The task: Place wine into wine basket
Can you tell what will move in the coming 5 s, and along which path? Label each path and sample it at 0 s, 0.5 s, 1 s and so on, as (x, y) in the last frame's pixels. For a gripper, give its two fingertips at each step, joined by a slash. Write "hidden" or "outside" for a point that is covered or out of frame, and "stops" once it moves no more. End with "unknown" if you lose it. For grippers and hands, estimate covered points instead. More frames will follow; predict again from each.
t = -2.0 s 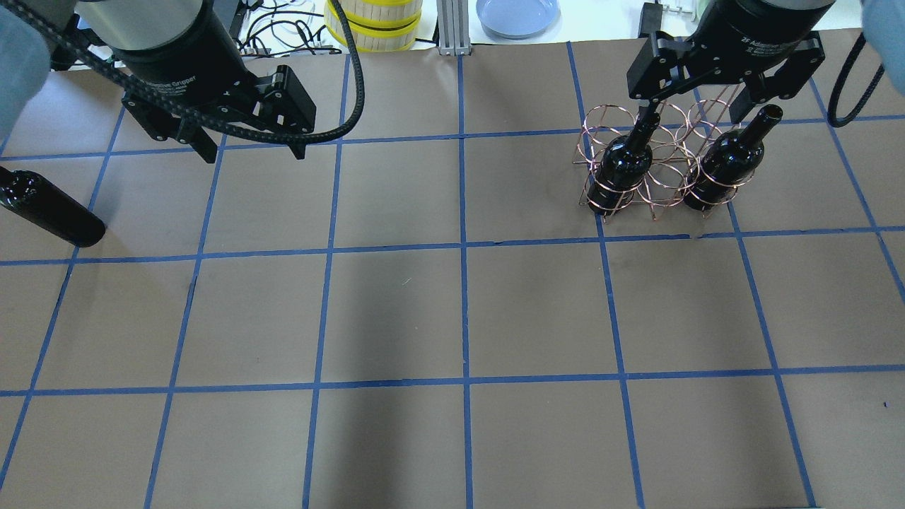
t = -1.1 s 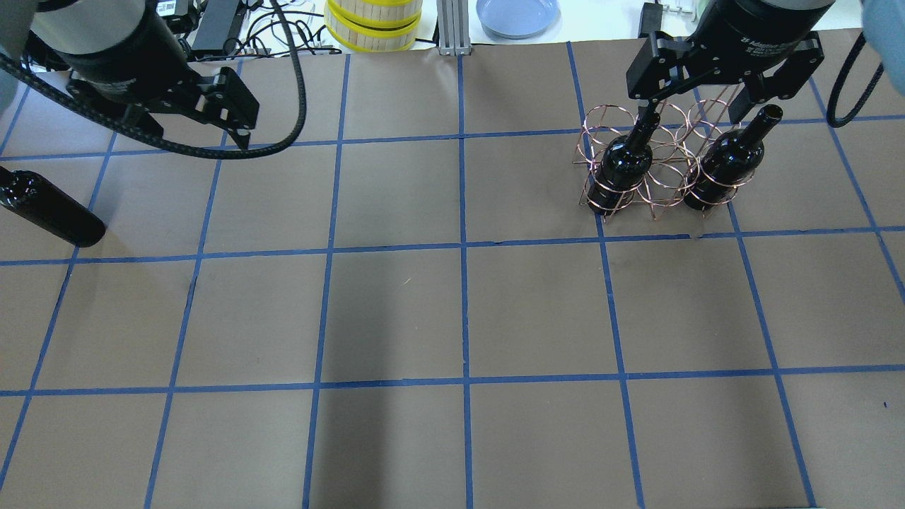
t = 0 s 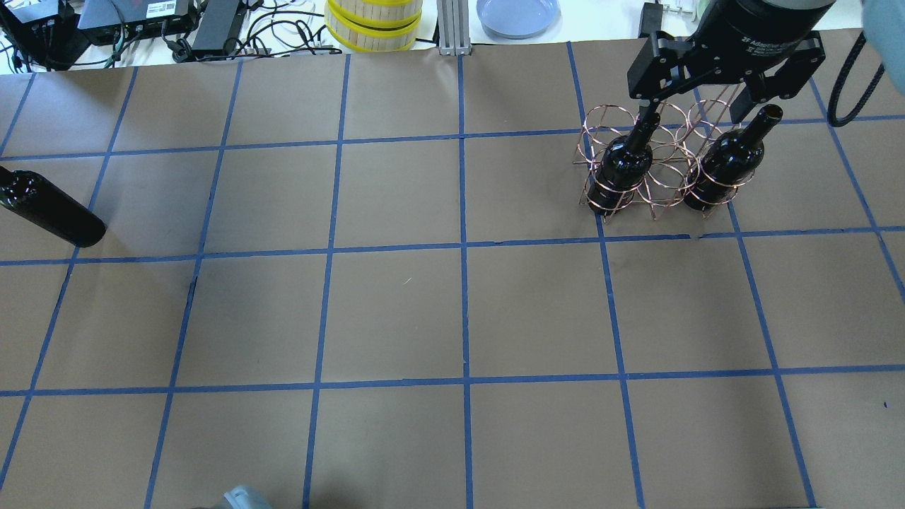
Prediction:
dark wine bottle: (41, 202) (41, 202) (41, 202) (41, 202) (41, 202) (41, 202) (41, 202) (41, 202) (48, 198) (64, 186) (135, 185)
robot's left gripper: outside outside outside outside outside/(6, 167) outside/(7, 165) outside/(6, 165) outside/(3, 165) outside outside/(14, 145) (81, 131)/(101, 131)

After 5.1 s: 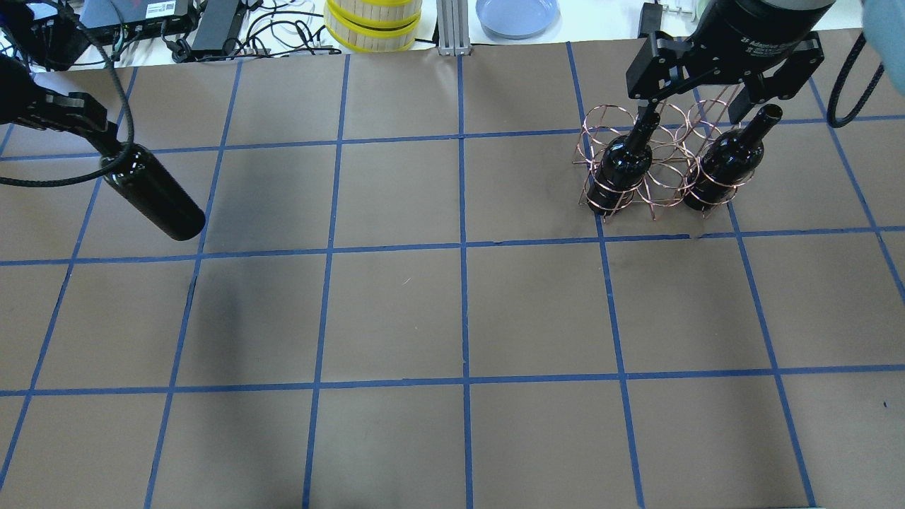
dark wine bottle: (147, 185) (263, 222) (342, 259) (368, 303) (374, 309) (376, 310) (383, 318) (391, 327) (381, 317) stops
robot's left gripper: (97, 133)/(117, 133) (226, 165)/(248, 163) (329, 213)/(353, 213) (351, 256)/(375, 257) (353, 263)/(378, 263) (359, 270)/(384, 270) (361, 279)/(385, 278) (371, 292)/(396, 290) (355, 284)/(380, 282) (357, 274)/(382, 272) (359, 276)/(383, 273)

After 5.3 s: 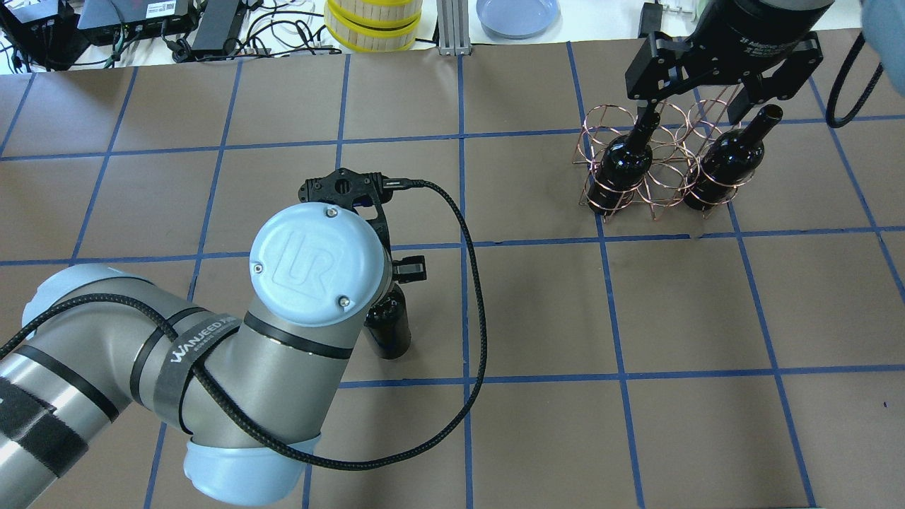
robot's left gripper: (361, 278)/(385, 275) (364, 280)/(388, 277) (364, 281)/(387, 278) (364, 281)/(388, 278) (363, 281)/(387, 278) (364, 281)/(387, 279) (360, 282)/(389, 278) (355, 281)/(389, 277) (312, 255)/(380, 243) (223, 200)/(305, 186) (101, 185)/(193, 174)
robot's right gripper: (645, 116)/(729, 116) (645, 116)/(729, 116) (645, 116)/(729, 117) (645, 116)/(729, 117) (645, 116)/(729, 117) (645, 116)/(729, 117) (645, 116)/(729, 117) (645, 116)/(729, 117) (644, 116)/(728, 117) (613, 108)/(698, 113) (521, 133)/(603, 142)

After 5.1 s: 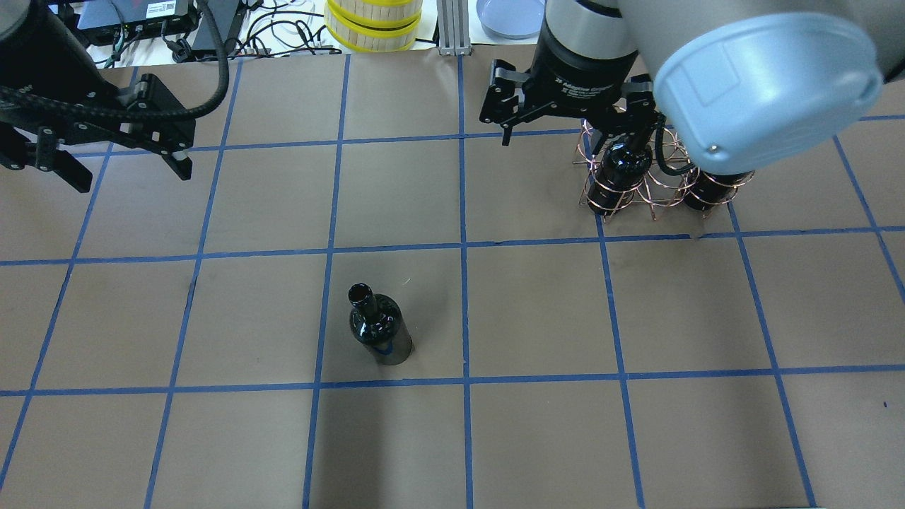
dark wine bottle: (379, 324) (379, 324) (379, 324) (379, 324) (379, 324) (379, 324) (381, 321) (446, 279) (525, 228) (604, 176) (691, 147)
robot's left gripper: (94, 185)/(187, 173) (88, 185)/(181, 169) (73, 146)/(164, 134) (20, 137)/(111, 128) (18, 146)/(110, 137) (19, 155)/(111, 147) (20, 155)/(112, 147) (30, 159)/(120, 150) (79, 160)/(165, 151) (157, 156)/(240, 147) (184, 151)/(262, 146)
robot's right gripper: (511, 137)/(592, 146) (411, 171)/(486, 180) (344, 228)/(412, 238) (347, 270)/(411, 281) (338, 283)/(399, 299) (337, 296)/(393, 308) (357, 304)/(382, 309) (364, 284)/(387, 289) (454, 215)/(480, 219) (603, 144)/(632, 145) (721, 99)/(751, 100)

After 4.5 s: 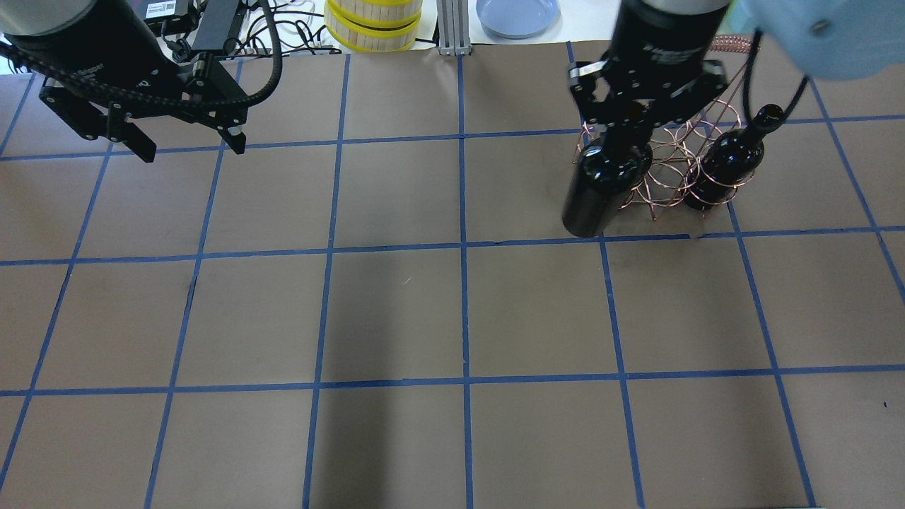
dark wine bottle: (605, 175) (692, 146) (708, 121) (704, 115) (699, 122) (693, 132) (683, 149) (678, 157) (677, 160) stops
robot's left gripper: (157, 156)/(240, 147) (184, 151)/(263, 146) (207, 152)/(284, 152) (202, 152)/(279, 154) (191, 150)/(268, 148) (189, 151)/(267, 149) (179, 150)/(258, 150) (183, 156)/(261, 156) (191, 156)/(269, 154) stops
robot's right gripper: (605, 144)/(634, 144) (722, 99)/(752, 99) (738, 70)/(766, 69) (726, 66)/(752, 65) (722, 75)/(748, 74) (716, 86)/(741, 84) (701, 111)/(724, 108) (695, 121)/(718, 118) (685, 121)/(731, 117) (680, 117)/(744, 111) (700, 109)/(774, 101)

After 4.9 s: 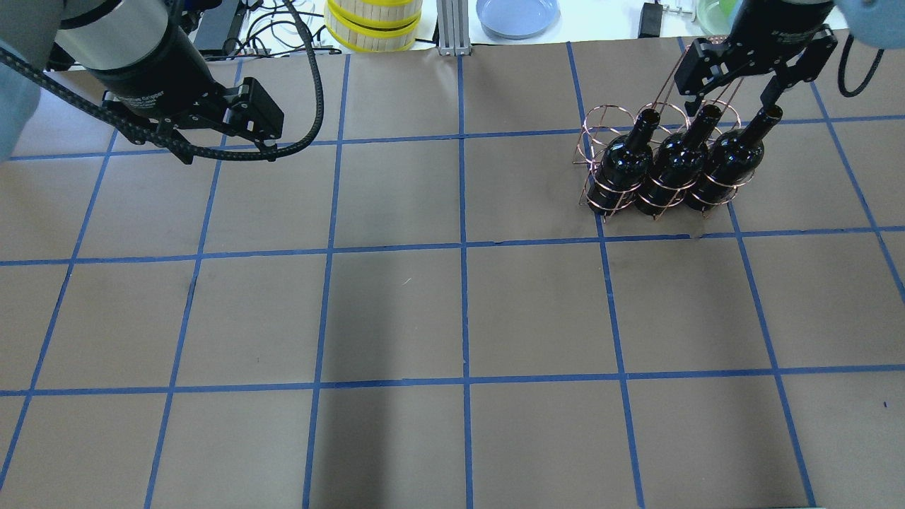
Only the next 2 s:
robot's right gripper: (695, 109)/(766, 102) (715, 130)/(804, 121) (683, 149)/(774, 141) (598, 135)/(681, 128) (615, 109)/(697, 105)

